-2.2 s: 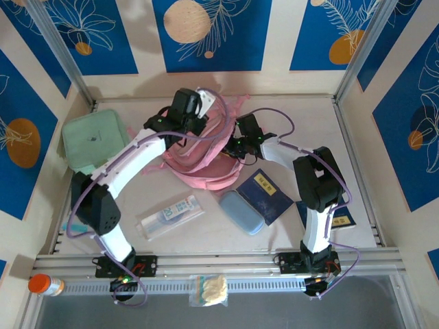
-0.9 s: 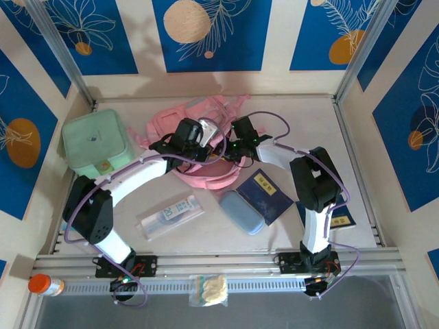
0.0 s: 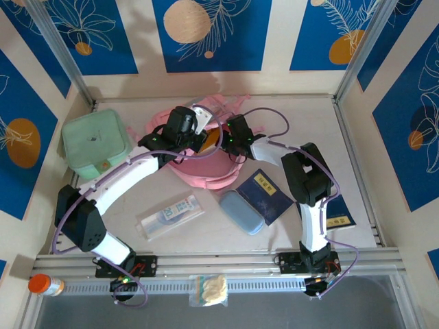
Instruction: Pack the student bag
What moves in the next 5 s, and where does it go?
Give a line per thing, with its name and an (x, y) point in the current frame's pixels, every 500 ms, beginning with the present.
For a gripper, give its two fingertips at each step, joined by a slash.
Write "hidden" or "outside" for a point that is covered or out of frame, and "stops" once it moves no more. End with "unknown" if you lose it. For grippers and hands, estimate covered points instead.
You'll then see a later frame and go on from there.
pink backpack: (196, 141) (195, 141) (189, 137) (185, 131) stops
navy book with yellow label: (265, 197) (265, 197) (265, 197) (265, 197) (266, 196) (267, 194) (268, 192) (269, 191) (272, 190) stops
robot's left gripper: (200, 129)/(200, 129) (201, 134)/(201, 134) (186, 151)/(187, 151) (218, 157)/(231, 159) (241, 185)/(254, 184) (246, 180)/(259, 179) (263, 169)/(276, 170) (241, 179)/(255, 178) (246, 183)/(260, 183) (254, 167)/(268, 168) (245, 179)/(259, 178)
robot's right gripper: (220, 144)/(220, 144) (229, 157)/(229, 157) (262, 165)/(264, 166) (278, 173)/(288, 180) (280, 179)/(289, 188) (280, 178)/(289, 186) (286, 178)/(294, 188) (284, 182)/(292, 191) (283, 187)/(291, 197) (278, 194)/(287, 204) (287, 191)/(296, 200)

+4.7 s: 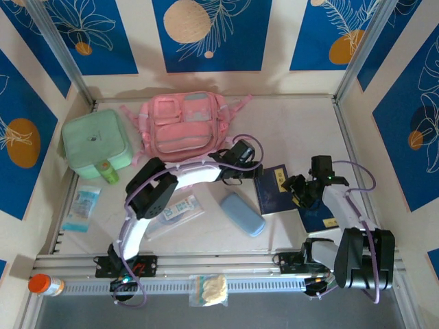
navy book with yellow label: (274, 190) (273, 188) (270, 188) (268, 187) (266, 186) (264, 184) (262, 182) (257, 169) (247, 149) (243, 143) (244, 140)
robot's left gripper: (245, 172)/(259, 172) (248, 179)/(261, 178) (248, 168)/(261, 168) (248, 181)/(259, 180) (248, 182)/(258, 180) (248, 181)/(258, 180) (248, 181)/(258, 180) (227, 159)/(240, 153) (228, 152)/(238, 144) (234, 149)/(235, 148) (237, 145)/(238, 144)
robot's right gripper: (285, 189)/(294, 199) (283, 190)/(293, 199) (277, 190)/(288, 199) (276, 193)/(288, 202) (270, 189)/(282, 197) (269, 187)/(275, 192) (272, 187)/(273, 188) (269, 171)/(269, 171) (259, 154)/(259, 154) (256, 154)/(258, 155) (252, 154)/(261, 166)

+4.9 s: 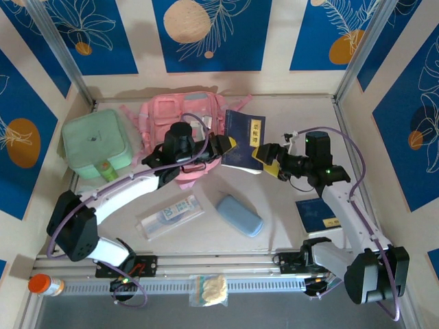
pink backpack: (185, 134) (185, 134) (185, 134) (185, 134) (186, 135) (186, 137) (187, 139) (188, 141) (190, 144) stops
navy book with yellow label: (244, 141) (247, 138) (244, 140) (254, 144) (258, 147) (256, 148) (255, 150) (240, 148) (223, 146) (205, 143) (201, 139)
robot's left gripper: (234, 144)/(235, 144) (237, 142)/(238, 141) (229, 146)/(235, 143) (192, 139)/(208, 144) (192, 141)/(205, 151) (197, 139)/(199, 141) (196, 127)/(196, 127) (196, 112)/(196, 113) (197, 113)/(197, 113) stops
robot's right gripper: (253, 155)/(264, 166) (252, 150)/(255, 158) (252, 156)/(253, 157) (263, 159)/(264, 159) (264, 160)/(265, 161) (265, 160)/(266, 161) (264, 161)/(265, 162) (232, 164)/(233, 165) (206, 148)/(208, 149) (218, 157)/(224, 160) (212, 159)/(213, 159)

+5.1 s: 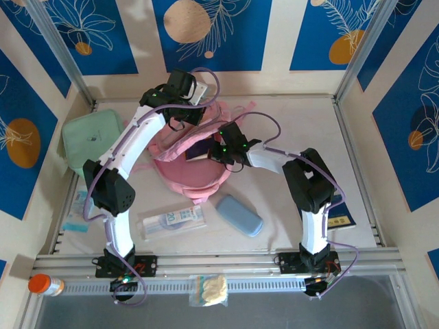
dark teal-blue book with yellow label: (324, 215) (324, 215) (324, 215) (324, 215) (324, 215) (324, 215) (324, 215) (321, 209) (313, 197) (304, 183) (304, 183)
robot's left gripper: (199, 115)/(199, 115) (198, 119)/(199, 119) (202, 137)/(207, 139) (221, 155)/(233, 158) (235, 176)/(255, 182) (238, 181)/(258, 188) (238, 181)/(258, 188) (237, 180)/(257, 187) (235, 178)/(256, 186) (249, 169)/(269, 176) (266, 165)/(284, 172)
robot's right gripper: (211, 155)/(211, 155) (220, 156)/(224, 157) (278, 157)/(286, 163) (314, 168)/(325, 185) (330, 174)/(340, 198) (335, 190)/(344, 216) (349, 209)/(351, 236) (337, 209)/(339, 234) (312, 188)/(322, 210) (307, 178)/(321, 198) (318, 178)/(330, 198)

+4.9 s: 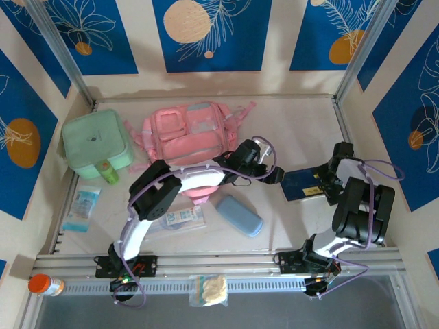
dark teal-blue book with yellow label: (305, 183) (300, 181) (288, 182) (274, 185) (271, 185) (269, 184) (269, 184) (269, 184) (269, 183) (269, 181) (266, 171)
robot's left gripper: (263, 167)/(281, 174) (275, 161)/(292, 168) (276, 169)/(293, 175) (253, 187)/(272, 189) (249, 186)/(269, 186) (250, 186)/(268, 185) (250, 186)/(266, 185) (250, 186)/(266, 185) (250, 186)/(267, 184) (250, 186)/(268, 184) (240, 167)/(259, 164)
robot's right gripper: (318, 179)/(330, 200) (312, 173)/(326, 192) (300, 166)/(315, 184) (277, 163)/(294, 179) (276, 182)/(294, 199) (272, 182)/(284, 196) (273, 181)/(282, 192) (273, 188)/(284, 200) (274, 187)/(282, 196) (278, 189)/(279, 191) (279, 179)/(279, 179)

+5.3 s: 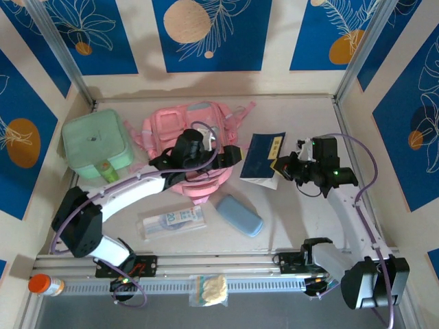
dark teal-blue book with yellow label: (263, 158) (233, 146) (233, 142) (234, 137) (236, 140) (244, 145) (256, 151) (262, 153) (249, 158) (233, 157) (218, 152)
robot's left gripper: (225, 158)/(241, 154) (220, 154)/(228, 150) (226, 148)/(227, 147) (229, 143)/(229, 142) (225, 146)/(226, 145) (198, 153)/(212, 156) (194, 156)/(208, 165) (201, 154)/(204, 157) (199, 137)/(199, 137) (195, 116)/(195, 116) (194, 115)/(194, 115)
robot's right gripper: (273, 166)/(273, 166) (249, 155)/(249, 155) (245, 153)/(251, 157) (239, 147)/(246, 156) (243, 154)/(244, 155) (260, 157)/(261, 158) (268, 166)/(268, 167) (270, 165)/(271, 166) (263, 168)/(264, 169) (228, 167)/(229, 167) (211, 153)/(213, 155)

